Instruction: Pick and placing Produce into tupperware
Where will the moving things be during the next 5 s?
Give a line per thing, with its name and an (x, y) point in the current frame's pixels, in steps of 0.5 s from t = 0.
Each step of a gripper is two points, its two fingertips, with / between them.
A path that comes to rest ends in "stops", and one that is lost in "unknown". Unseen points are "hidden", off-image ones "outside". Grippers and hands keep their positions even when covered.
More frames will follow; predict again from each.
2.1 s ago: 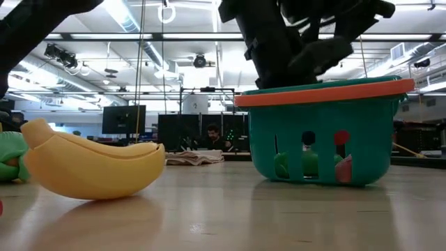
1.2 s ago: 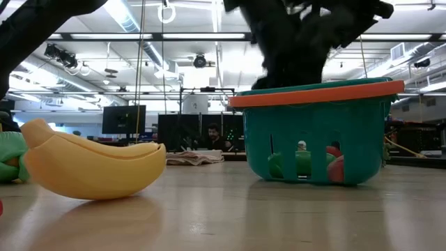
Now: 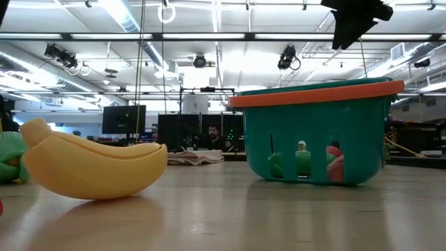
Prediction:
yellow toy banana: (93, 165) (93, 165) (93, 165) (93, 165) (97, 165) (98, 166) (73, 167) (68, 165) (70, 165) (72, 165) (79, 167)
robot's left gripper: outside (120, 76)/(161, 64) (120, 112)/(164, 114) (109, 129)/(149, 144) (99, 151)/(127, 176) (121, 168)/(154, 191) (105, 165)/(107, 187) (122, 160)/(117, 175) (155, 165)/(151, 169) (140, 148)/(124, 142) (105, 153)/(66, 154)

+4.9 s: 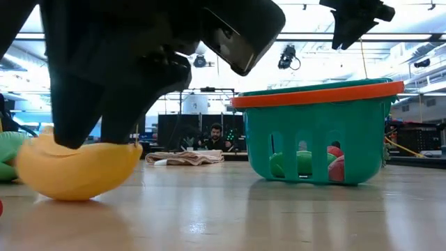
teal basket with orange handles: (316, 130) (316, 130) (316, 130) (316, 130) (316, 130) (316, 130) (297, 119) (297, 132) stops
yellow toy banana: (78, 167) (85, 168) (123, 143) (176, 109) (289, 40) (302, 92) (296, 137) hidden hidden hidden hidden
red toy strawberry: (330, 157) (330, 157) (330, 157) (330, 157) (330, 157) (330, 157) (330, 142) (314, 156) stops
pink toy peach: (341, 169) (341, 169) (341, 169) (341, 169) (341, 169) (341, 169) (334, 151) (298, 169) stops
long green toy vegetable: (302, 165) (302, 165) (302, 165) (302, 165) (302, 165) (302, 165) (297, 158) (288, 164) stops
robot's left gripper: (106, 148)/(67, 143) (80, 181)/(28, 198) (67, 184)/(28, 197) (151, 113)/(141, 103) (285, 54)/(298, 36) (309, 96)/(322, 87) (291, 140)/(311, 133) (322, 74)/(341, 56) outside outside outside

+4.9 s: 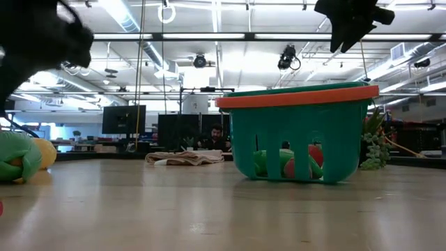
toy corn in green husk: (11, 157) (11, 157) (11, 157) (11, 157) (11, 157) (13, 157) (10, 157) (15, 156) (17, 153) (132, 71) (231, 34)
robot's left gripper: outside (2, 117)/outside (15, 119)/outside (23, 123)/outside (32, 134)/outside (22, 146)/outside (40, 159)/outside (39, 164)/outside (36, 160)/outside (132, 96)/(109, 84) (258, 23)/(265, 1)
robot's right gripper: (332, 53)/(341, 53) (326, 51)/(336, 52) (321, 49)/(332, 51) stops

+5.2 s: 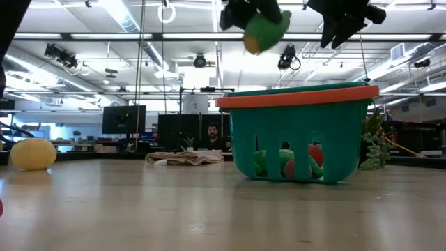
toy corn in green husk: (267, 32) (293, 78) (295, 114) (297, 135) (305, 146) (308, 151) stops
robot's left gripper: (272, 35)/(282, 17) (297, 91)/(313, 79) (299, 101)/(318, 89) (295, 111)/(320, 95) (257, 49)/(268, 28) (201, 33)/(208, 15) (171, 4)/outside (83, 29)/(78, 16) (49, 52)/(39, 43) stops
robot's right gripper: (322, 48)/(331, 49) (322, 49)/(332, 49) (322, 49)/(331, 50) (322, 49)/(331, 50) (319, 48)/(326, 50) outside outside outside outside outside outside

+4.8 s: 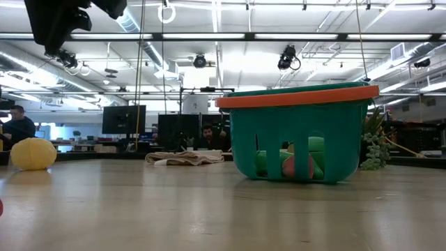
yellow plush pineapple: (33, 154) (33, 154) (33, 154) (33, 154) (33, 154) (33, 154) (33, 154) (35, 154) (36, 154) (46, 152) (64, 148)
robot's left gripper: (51, 54)/(41, 45) (48, 51)/(25, 38) (32, 71)/outside (46, 118)/outside (56, 125)/(5, 130) (49, 138)/outside (50, 138)/outside (61, 140)/(13, 149) (59, 148)/(11, 159) (61, 149)/(14, 160) (81, 143)/(49, 154)

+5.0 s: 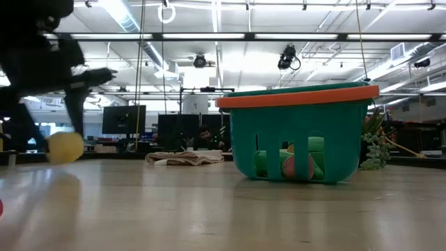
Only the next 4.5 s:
yellow plush pineapple: (64, 148) (169, 51) (281, 59) (292, 110) (299, 138) (301, 142) stops
robot's left gripper: (81, 143)/(49, 154) (173, 50)/(161, 55) (283, 33)/(286, 24) (298, 104)/(305, 102) (293, 108)/(305, 104) (299, 28)/outside (154, 22)/outside outside outside outside

